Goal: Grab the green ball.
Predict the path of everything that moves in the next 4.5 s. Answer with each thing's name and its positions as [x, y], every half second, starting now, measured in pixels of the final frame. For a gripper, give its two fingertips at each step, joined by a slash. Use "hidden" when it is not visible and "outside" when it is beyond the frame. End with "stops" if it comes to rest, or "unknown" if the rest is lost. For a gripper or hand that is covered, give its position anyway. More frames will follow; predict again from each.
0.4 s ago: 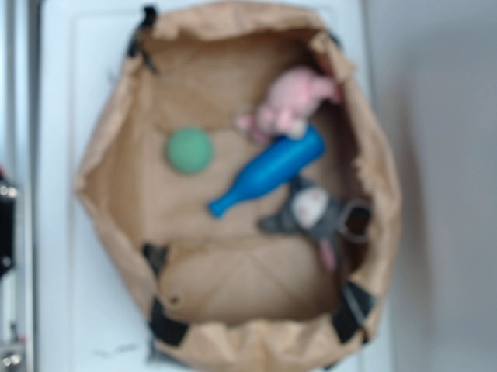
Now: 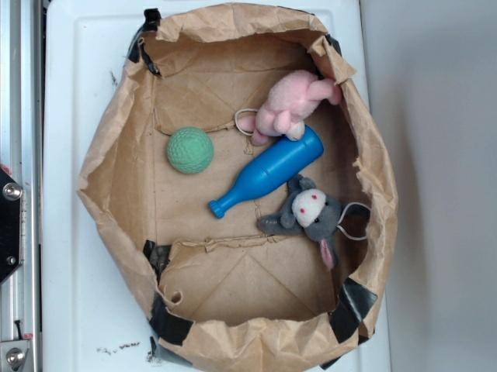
green ball: [189, 150] hidden hidden hidden [189, 150] [189, 150] [196, 166] [198, 173] [185, 163] [173, 144]
blue plastic bottle: [269, 168] [269, 168] [269, 168] [269, 168] [269, 168] [269, 168] [275, 173] stops
pink plush bunny: [289, 105] [289, 105] [289, 105] [289, 105] [289, 105] [288, 105] [288, 106] [287, 105] [282, 100] [280, 98]
black robot gripper: outside outside outside [186, 185]/[222, 105] [177, 172]/[208, 103] [189, 164]/[209, 104] [212, 186]/[232, 128] [219, 195]/[238, 141] [214, 184]/[233, 131] [210, 179]/[234, 117]

